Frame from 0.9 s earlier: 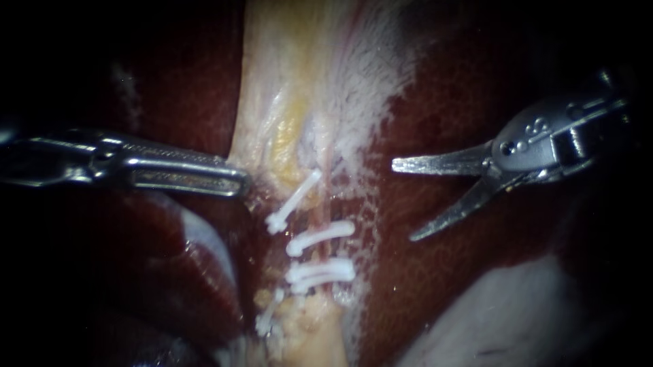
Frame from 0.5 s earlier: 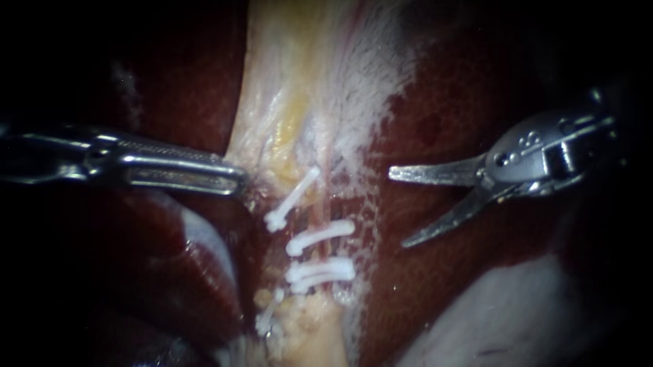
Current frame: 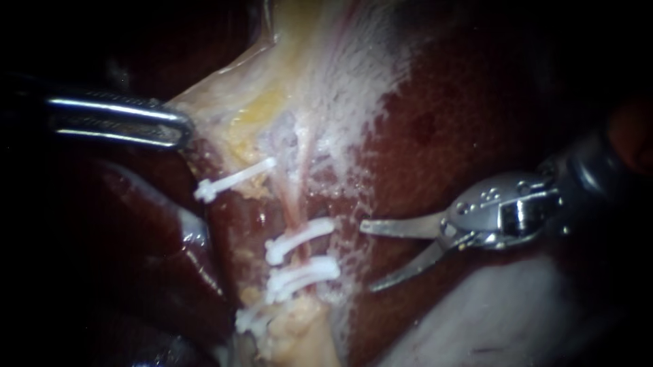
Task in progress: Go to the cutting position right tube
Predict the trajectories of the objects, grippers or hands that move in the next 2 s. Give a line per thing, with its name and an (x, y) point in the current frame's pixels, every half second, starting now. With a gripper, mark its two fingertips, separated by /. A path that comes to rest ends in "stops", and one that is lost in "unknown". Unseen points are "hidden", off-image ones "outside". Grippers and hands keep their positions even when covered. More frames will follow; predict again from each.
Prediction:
straight white surgical clip: (235, 179) (229, 188) (230, 190) (233, 192) (236, 193)
left gripper: (191, 124)/(187, 140) (183, 131)/(177, 149) (185, 136)/(179, 153) (188, 138)/(182, 155) (190, 139)/(184, 157)
right gripper: (361, 226)/(369, 288) (320, 246)/(324, 299) (303, 248)/(301, 287) (296, 251)/(286, 279) (292, 252)/(279, 277)

